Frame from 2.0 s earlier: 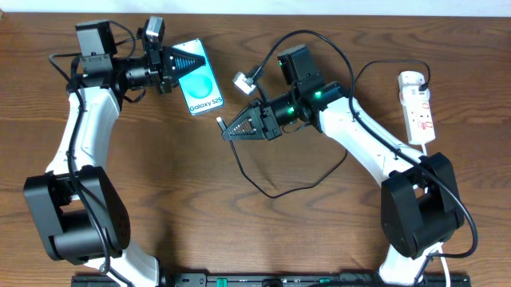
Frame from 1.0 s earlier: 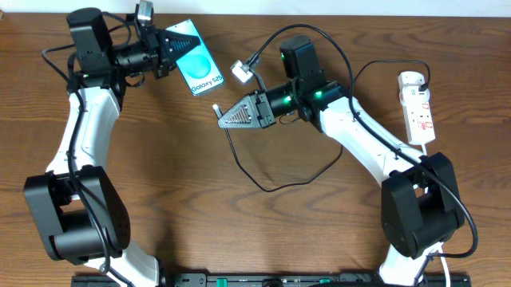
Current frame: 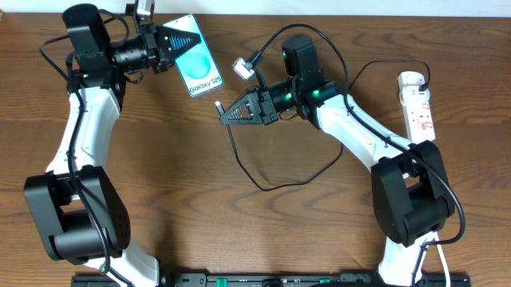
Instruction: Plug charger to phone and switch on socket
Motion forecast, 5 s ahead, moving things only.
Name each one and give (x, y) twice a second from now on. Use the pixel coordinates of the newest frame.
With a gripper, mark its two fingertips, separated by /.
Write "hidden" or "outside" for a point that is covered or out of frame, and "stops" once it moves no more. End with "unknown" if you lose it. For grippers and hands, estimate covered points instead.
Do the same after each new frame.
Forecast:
blue Galaxy smartphone: (193, 56) (200, 57) (204, 58) (204, 58) (204, 58) (204, 58) stops
robot's left gripper: (203, 42)/(203, 41) (215, 44)/(215, 44) (215, 44)/(215, 44) (215, 45)/(215, 45) (215, 45)/(215, 45) (216, 45)/(217, 45) (217, 45)/(218, 45) stops
robot's right gripper: (222, 120)/(222, 120) (222, 119)/(222, 119) (224, 115)/(224, 115) (224, 114)/(224, 114) (224, 114)/(224, 114) (224, 114)/(224, 114) (223, 114)/(223, 114) (224, 114)/(224, 114) (223, 111)/(223, 111) (222, 107)/(222, 107) (226, 99)/(226, 98)

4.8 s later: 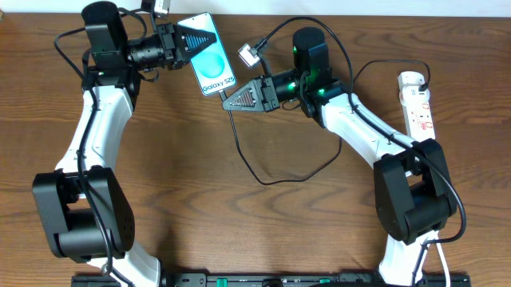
blue Galaxy smartphone: (207, 54) (209, 59) (196, 61) (180, 86) (173, 122) (176, 145) (178, 155) (178, 157) (181, 158) (191, 157) (192, 159)
black charging cable: (329, 162) (329, 162) (328, 162) (327, 164) (328, 171) (330, 181) (332, 184) (333, 184) (337, 185) (343, 186) (346, 186)
robot's left gripper: (219, 41)/(219, 41) (223, 46)/(223, 46) (217, 46)/(217, 45) (179, 77)/(180, 77) (168, 116)/(169, 115) (173, 140)/(174, 139) (174, 145)/(175, 145) (175, 151)/(176, 151) (173, 155)/(179, 150) (174, 164)/(184, 154) (173, 168)/(187, 155)
robot's right gripper: (225, 105)/(225, 105) (228, 93)/(230, 91) (228, 94)/(230, 91) (231, 93)/(232, 90) (233, 94)/(234, 92) (237, 96)/(238, 94) stops

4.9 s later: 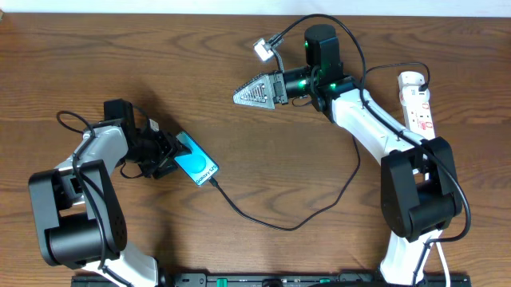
robot's left gripper: (173, 168)/(187, 155) (154, 152)/(173, 136) (141, 145)/(164, 128) stops
robot's right gripper: (235, 99)/(236, 95) (249, 89)/(253, 93) (319, 91)/(350, 105) (462, 62)/(493, 91) (440, 64)/(456, 87) (439, 79)/(472, 90) (413, 91)/(441, 101) (406, 93)/(433, 102) (406, 94)/(432, 103) (402, 98)/(427, 107) (401, 96)/(426, 106)

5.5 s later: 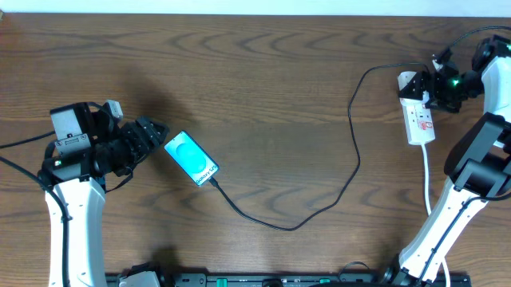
robot's right gripper: (400, 95)/(425, 105) (399, 94)/(424, 104) (398, 93)/(423, 104) (399, 92)/(426, 105) (429, 77)/(462, 92) (424, 78)/(456, 92) (399, 90)/(429, 99) (396, 96)/(425, 105) stops

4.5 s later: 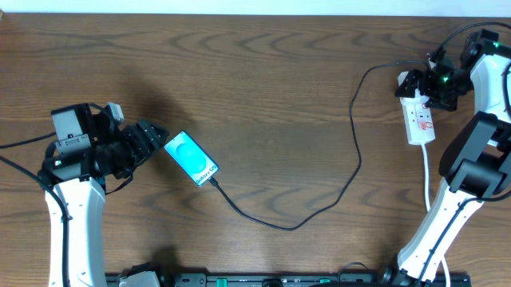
robot's right gripper: (396, 95)/(424, 106) (395, 94)/(422, 105) (395, 93)/(422, 105) (394, 93)/(422, 105) (393, 94)/(419, 108) (388, 93)/(411, 110) (396, 95)/(421, 112) (428, 77)/(463, 93) (470, 81)/outside (475, 83)/outside (475, 83)/outside

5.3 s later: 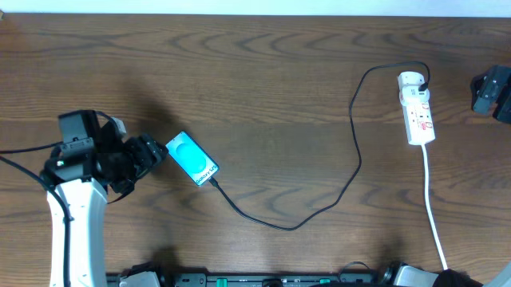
robot's left gripper: (138, 170)/(164, 151) (149, 137)/(182, 133) (128, 173)/(160, 165) (119, 171)/(157, 166) stops
robot's right gripper: (475, 83)/outside (475, 83)/outside (475, 83)/outside (475, 82)/outside (475, 82)/outside (475, 82)/outside (475, 82)/outside (475, 83)/outside (473, 90)/outside (416, 125)/(478, 122) (373, 153)/(422, 145)

